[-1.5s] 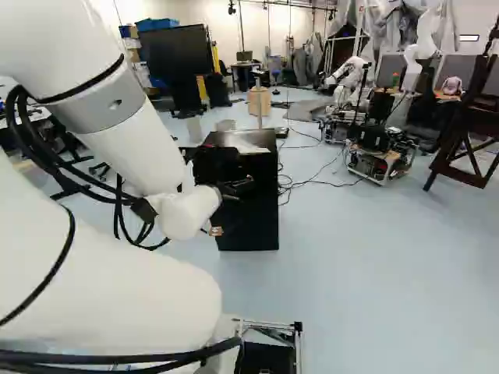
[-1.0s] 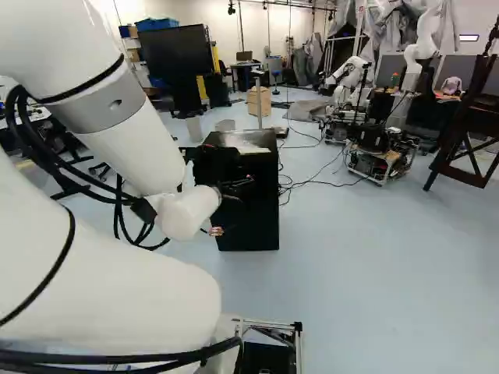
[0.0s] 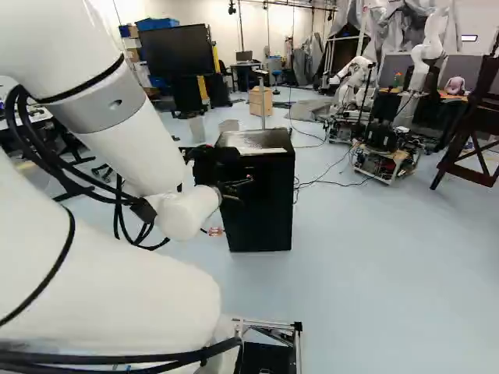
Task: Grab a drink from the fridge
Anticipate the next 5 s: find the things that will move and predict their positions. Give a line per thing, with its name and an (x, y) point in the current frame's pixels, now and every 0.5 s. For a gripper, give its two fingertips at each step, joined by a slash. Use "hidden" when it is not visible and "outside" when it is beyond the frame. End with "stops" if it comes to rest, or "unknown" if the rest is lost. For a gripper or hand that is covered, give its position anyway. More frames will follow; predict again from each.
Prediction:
black mini fridge door: (260, 203) (267, 204) (274, 205) (283, 207) (290, 208) stops
black gripper with orange fingertips: (211, 168)/(251, 178) (211, 168)/(251, 178) (211, 168)/(251, 178) (211, 168)/(251, 178) (211, 168)/(251, 178) (210, 168)/(250, 177) (208, 161)/(248, 171) (208, 155)/(246, 165) (212, 156)/(247, 166) (217, 157)/(247, 168) (221, 160)/(249, 171)

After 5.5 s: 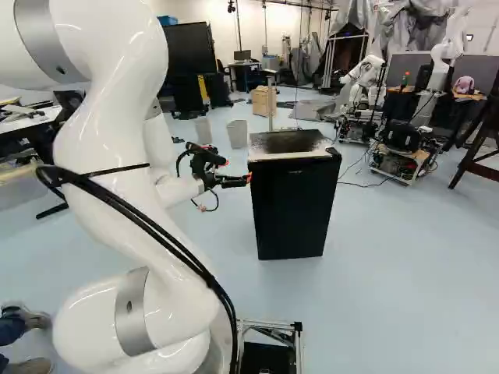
black gripper with orange fingertips: (228, 162)/(251, 174) (232, 164)/(253, 176) (234, 166)/(254, 177) (235, 164)/(255, 176) (237, 163)/(257, 174) (240, 162)/(259, 173) stops

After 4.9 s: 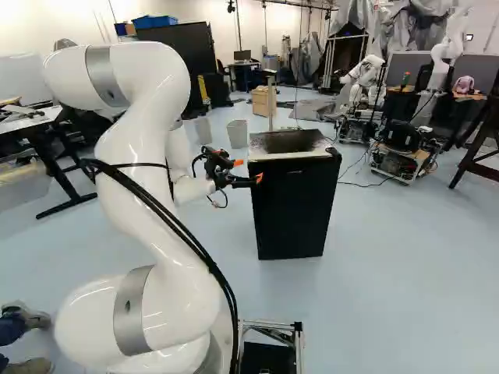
black gripper with orange fingertips: (243, 161)/(262, 174) (243, 164)/(262, 177) (243, 167)/(264, 179) (246, 171)/(265, 185) (235, 172)/(256, 185) (229, 168)/(249, 180) (229, 165)/(248, 178) (231, 163)/(249, 176) (235, 162)/(252, 177) (240, 162)/(256, 177) (244, 161)/(259, 178)

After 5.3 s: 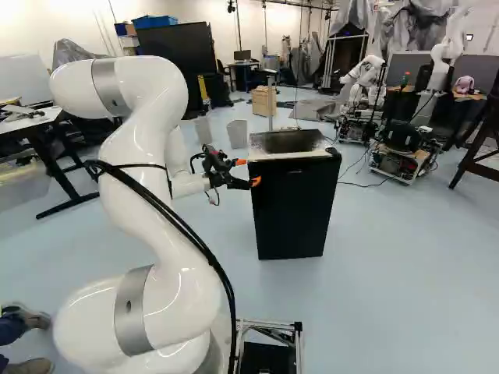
black gripper with orange fingertips: (246, 161)/(260, 178) (248, 161)/(262, 178) (248, 162)/(262, 179) (247, 164)/(261, 180) (242, 164)/(258, 180) (242, 163)/(258, 179) (242, 162)/(258, 178) (244, 161)/(260, 178) (249, 161)/(264, 178) (255, 164)/(267, 182) (259, 168)/(270, 188)

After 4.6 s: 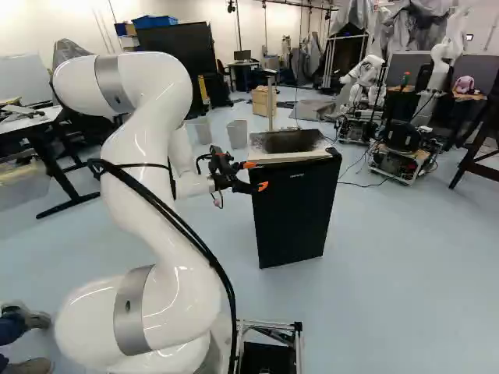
black mini fridge door: (294, 212) (296, 217) (298, 222) (301, 225) (302, 226) (303, 227) (307, 230) (314, 233) (323, 236) (336, 237) (346, 238)
black gripper with orange fingertips: (257, 164)/(268, 183) (259, 169)/(271, 189) (263, 175)/(273, 196) (267, 181)/(277, 202) (274, 185)/(283, 209) (282, 189)/(290, 214) (294, 192)/(300, 220) (310, 196)/(313, 226) (325, 201)/(328, 233) (344, 204)/(344, 237) (365, 205)/(359, 241)

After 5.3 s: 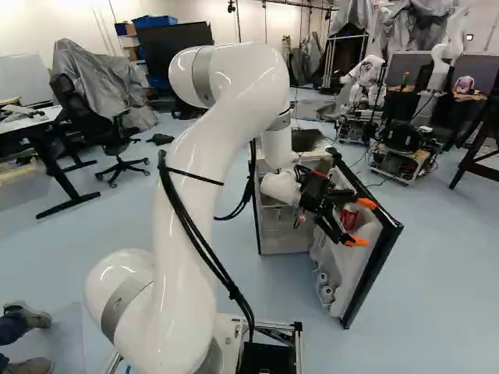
black mini fridge door: (352, 238) (362, 238) stops
black gripper with orange fingertips: (377, 206)/(369, 243) (399, 210)/(387, 247) (389, 203)/(385, 239) (378, 197)/(383, 231) (367, 190)/(381, 223) (340, 182)/(363, 208) (320, 175)/(349, 195) (300, 170)/(333, 185) (283, 172)/(317, 184) (269, 175)/(304, 184) (268, 180)/(301, 188)

